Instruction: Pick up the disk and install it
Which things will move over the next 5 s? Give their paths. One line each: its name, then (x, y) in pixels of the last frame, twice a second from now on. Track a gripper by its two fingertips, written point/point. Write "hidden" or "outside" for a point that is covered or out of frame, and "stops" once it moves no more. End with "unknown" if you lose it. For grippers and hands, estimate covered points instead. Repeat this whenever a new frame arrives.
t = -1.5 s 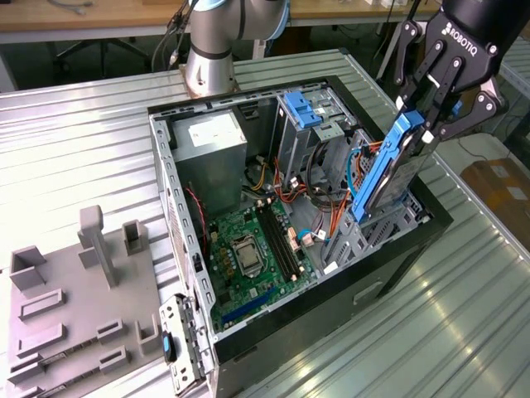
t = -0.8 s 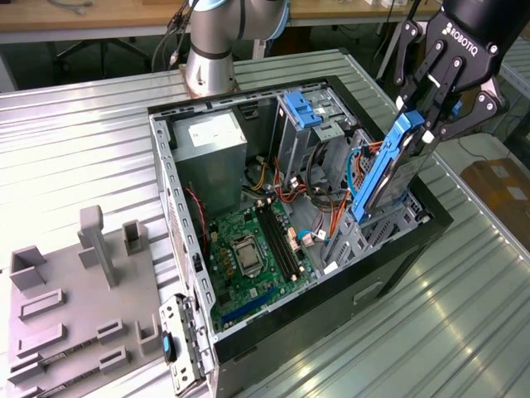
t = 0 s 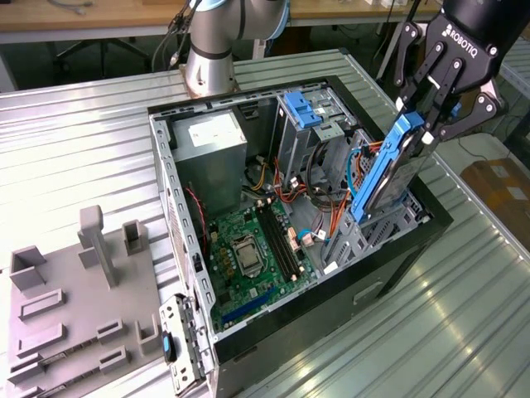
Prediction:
hard disk in blue caddy: (402, 165) (401, 166) (400, 168) (399, 169) (398, 170) (398, 172) (397, 173) (396, 175) (393, 180) (388, 187) (381, 198)
black Robotiq gripper: (414, 154)/(405, 142) (413, 157)/(404, 144) (412, 159)/(403, 147) (411, 162)/(402, 149) (409, 163)/(400, 151) (408, 165)/(399, 153) (407, 167)/(398, 155) (406, 169)/(397, 157) (403, 175)/(395, 162) (398, 184)/(389, 171) (396, 188)/(385, 172)

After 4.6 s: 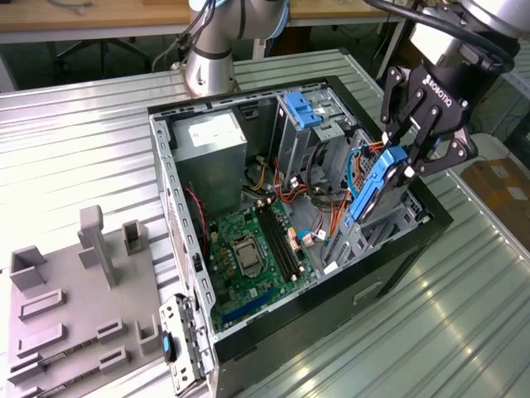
hard disk in blue caddy: (388, 189) (379, 201) (371, 212) (363, 223) (359, 228) stops
black Robotiq gripper: (397, 186)/(388, 173) (396, 189)/(384, 171) (395, 192)/(379, 169) (395, 195)/(374, 167) (394, 196)/(373, 167) (394, 196)/(373, 167) (394, 196)/(373, 167) (390, 192)/(376, 172) (386, 188)/(379, 177) stops

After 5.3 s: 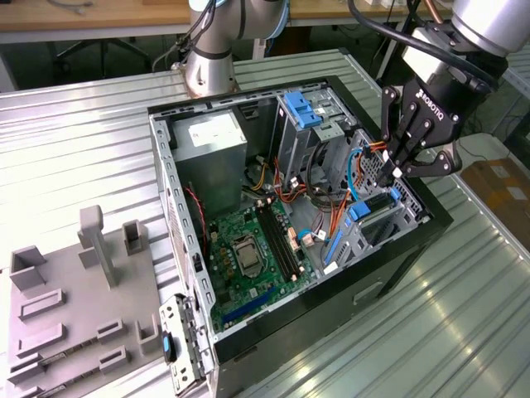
black Robotiq gripper: (383, 185)/(379, 181) (383, 185)/(379, 181) (383, 182)/(379, 178) (383, 180)/(379, 176) (383, 178)/(379, 174) (383, 176)/(380, 172) (383, 175)/(380, 171) (383, 173)/(380, 170) stops

